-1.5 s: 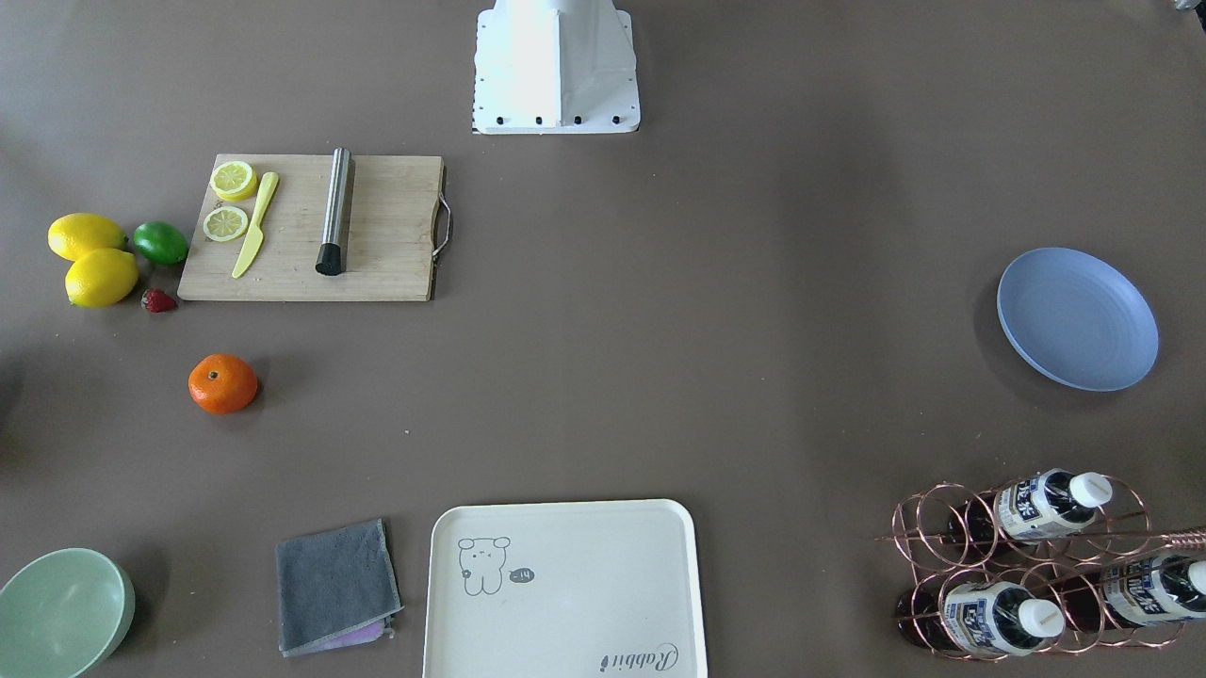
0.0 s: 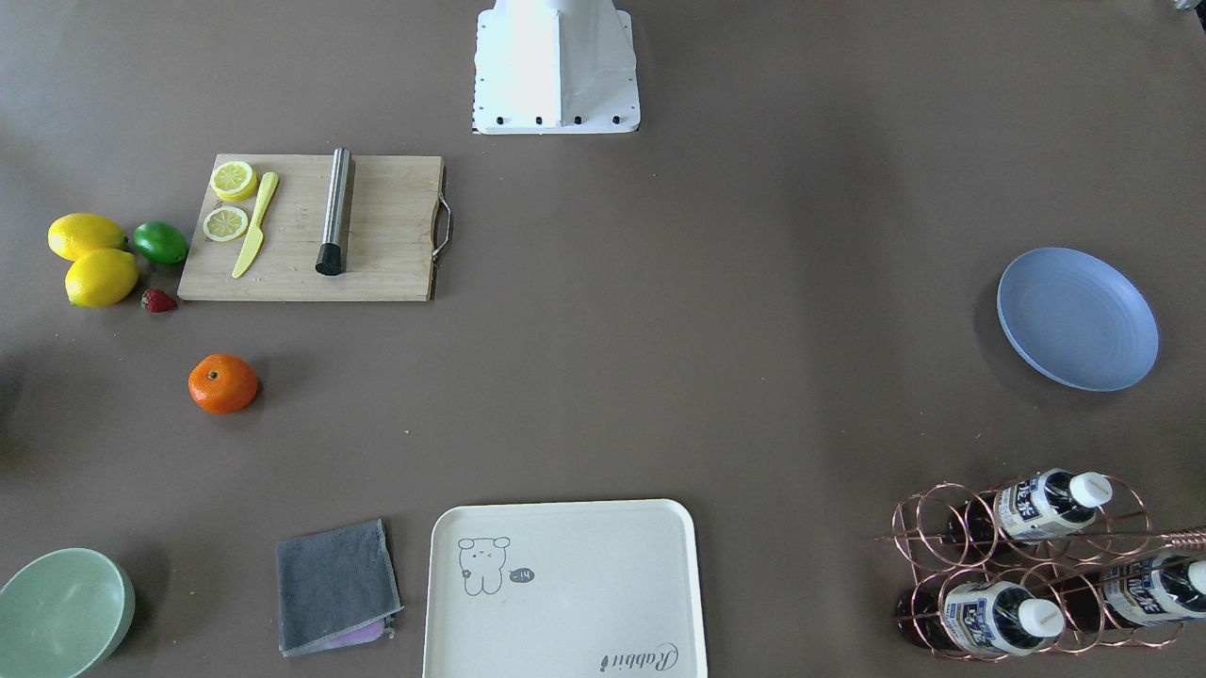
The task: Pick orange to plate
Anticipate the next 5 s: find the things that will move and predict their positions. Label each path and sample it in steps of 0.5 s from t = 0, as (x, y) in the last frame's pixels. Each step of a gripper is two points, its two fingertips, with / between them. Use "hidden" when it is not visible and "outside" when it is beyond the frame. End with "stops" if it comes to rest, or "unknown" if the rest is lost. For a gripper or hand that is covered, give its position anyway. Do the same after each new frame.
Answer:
robot's left gripper: outside outside outside outside outside outside outside/(1202, 248) outside/(1168, 293) (1197, 311)/(1138, 302) (1178, 316)/(1124, 306) (1163, 317)/(1129, 311)

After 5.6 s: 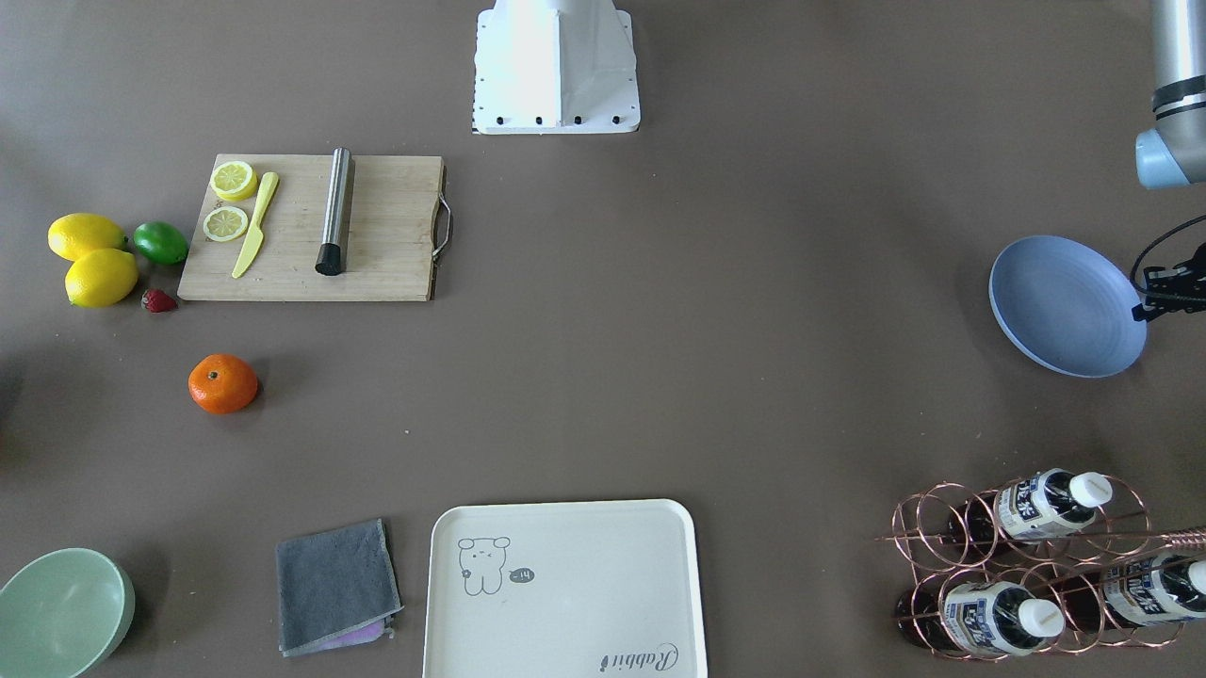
blue plate: (1068, 305) (928, 310) (787, 315) (647, 320) (624, 314) (605, 308) (601, 313) stops
orange: (222, 384) (222, 384) (222, 384) (222, 384) (221, 384) (219, 384) (236, 383) (300, 370) (425, 338) (551, 307) (596, 296)
robot's left gripper: (1139, 317)/(1137, 317) (1064, 310)/(1062, 310) (866, 309)/(863, 309) (727, 304)/(724, 304) (695, 296)/(693, 296) (684, 291)/(682, 291) (682, 287)/(663, 286) (736, 298)/(680, 295) (892, 334)/(832, 325) (971, 353)/(909, 343) (981, 350)/(919, 340)
robot's right gripper: outside outside (111, 346)/(28, 369) (213, 378)/(137, 399) (244, 383)/(174, 402) (254, 377)/(186, 394) (255, 380)/(201, 393) (349, 367)/(294, 378) (542, 306)/(488, 308) (617, 297)/(566, 295) (624, 297)/(573, 296)

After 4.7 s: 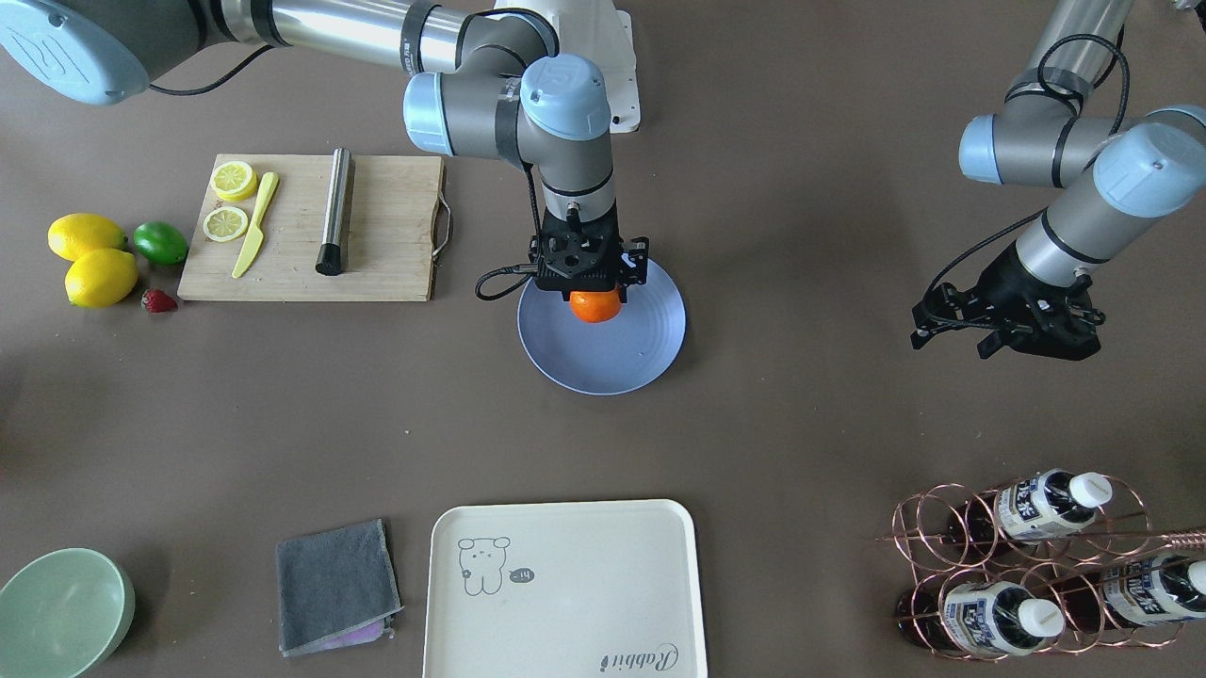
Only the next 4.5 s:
robot's left gripper: (977, 352)/(915, 342) (982, 349)/(920, 339) (989, 348)/(926, 339) (1039, 346)/(976, 337) (1163, 322)/(1098, 310) outside/(1167, 270) outside/(1175, 251) outside/(1190, 256) stops
robot's right gripper: (622, 297)/(571, 296) (623, 299)/(572, 297) (625, 301)/(568, 299) (548, 319)/(481, 317) (204, 335)/(128, 347) outside outside outside stops

